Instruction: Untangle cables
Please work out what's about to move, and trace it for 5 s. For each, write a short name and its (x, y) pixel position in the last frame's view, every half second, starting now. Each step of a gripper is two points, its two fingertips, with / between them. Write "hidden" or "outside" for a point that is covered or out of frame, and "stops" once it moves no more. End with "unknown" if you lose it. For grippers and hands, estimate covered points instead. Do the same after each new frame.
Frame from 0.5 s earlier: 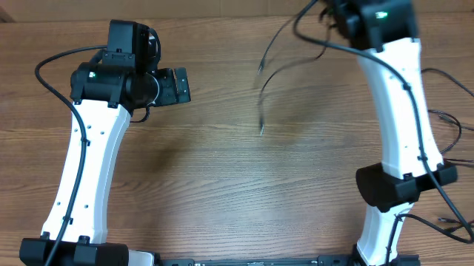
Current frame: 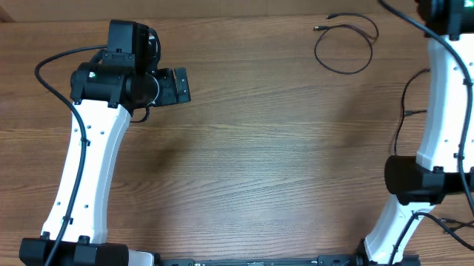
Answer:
robot's left gripper: (147, 96)/(187, 89) (147, 96)/(187, 89) (147, 96)/(187, 89) (147, 96)/(186, 89) (147, 96)/(187, 89) (147, 96)/(186, 89) (145, 82)/(185, 76) (122, 106)/(165, 107) (124, 148)/(161, 142) (120, 159)/(158, 152) (120, 159)/(158, 152)
robot's right gripper: outside outside (380, 16)/(420, 36) (333, 63)/(370, 74) (315, 72)/(352, 80) (314, 68)/(351, 75) stops

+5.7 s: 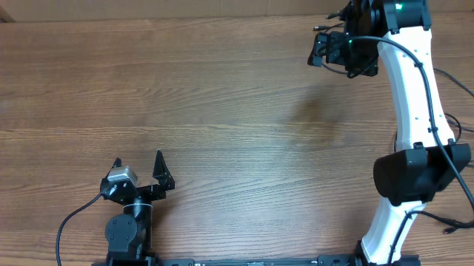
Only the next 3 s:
robot's right gripper: (312, 62)/(349, 69) (315, 84)/(349, 89) (325, 118)/(360, 115) (327, 145)/(362, 138) (333, 150)/(371, 146) stops

